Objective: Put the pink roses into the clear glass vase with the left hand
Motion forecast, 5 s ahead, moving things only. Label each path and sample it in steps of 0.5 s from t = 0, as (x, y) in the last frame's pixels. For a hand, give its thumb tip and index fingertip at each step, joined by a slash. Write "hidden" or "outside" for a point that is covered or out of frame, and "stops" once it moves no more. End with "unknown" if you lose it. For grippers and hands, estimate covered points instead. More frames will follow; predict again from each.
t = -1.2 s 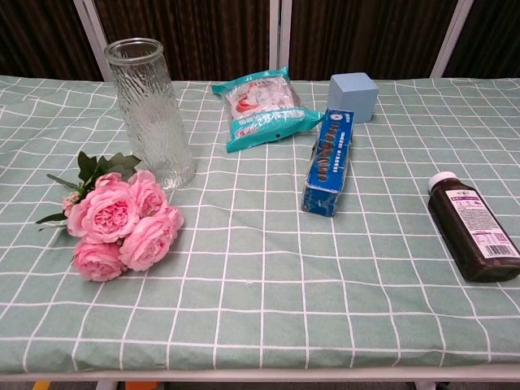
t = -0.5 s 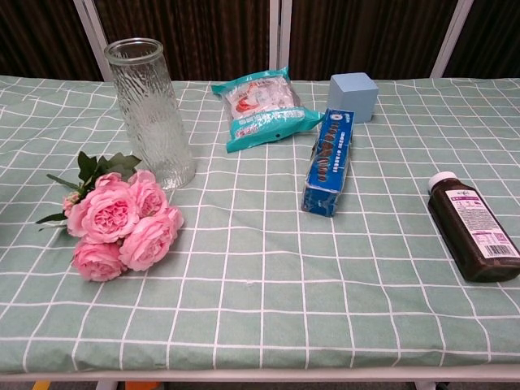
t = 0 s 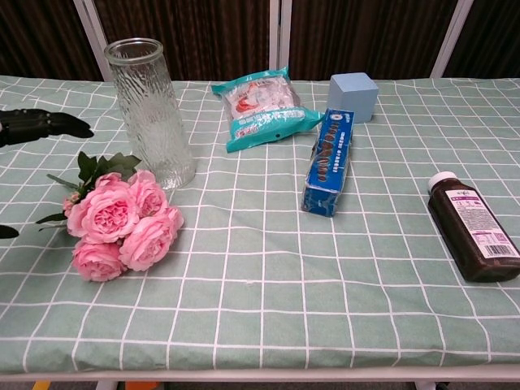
pink rose bouquet: (115, 215) (115, 216) (113, 219) (95, 223) (55, 167) (6, 11) hidden (109, 8) (111, 23) (107, 25) (110, 36)
left robot hand: (18, 234)/(93, 134) (58, 248)/(143, 165) (75, 251)/(161, 185) (66, 251)/(142, 202) (32, 230)/(110, 184) outside outside outside outside outside outside

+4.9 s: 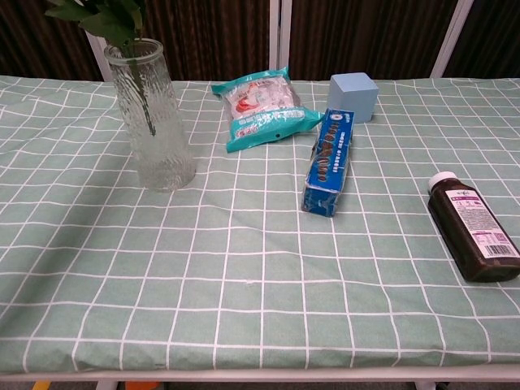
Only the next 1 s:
pink rose bouquet: (110, 34) (107, 42) (111, 46)

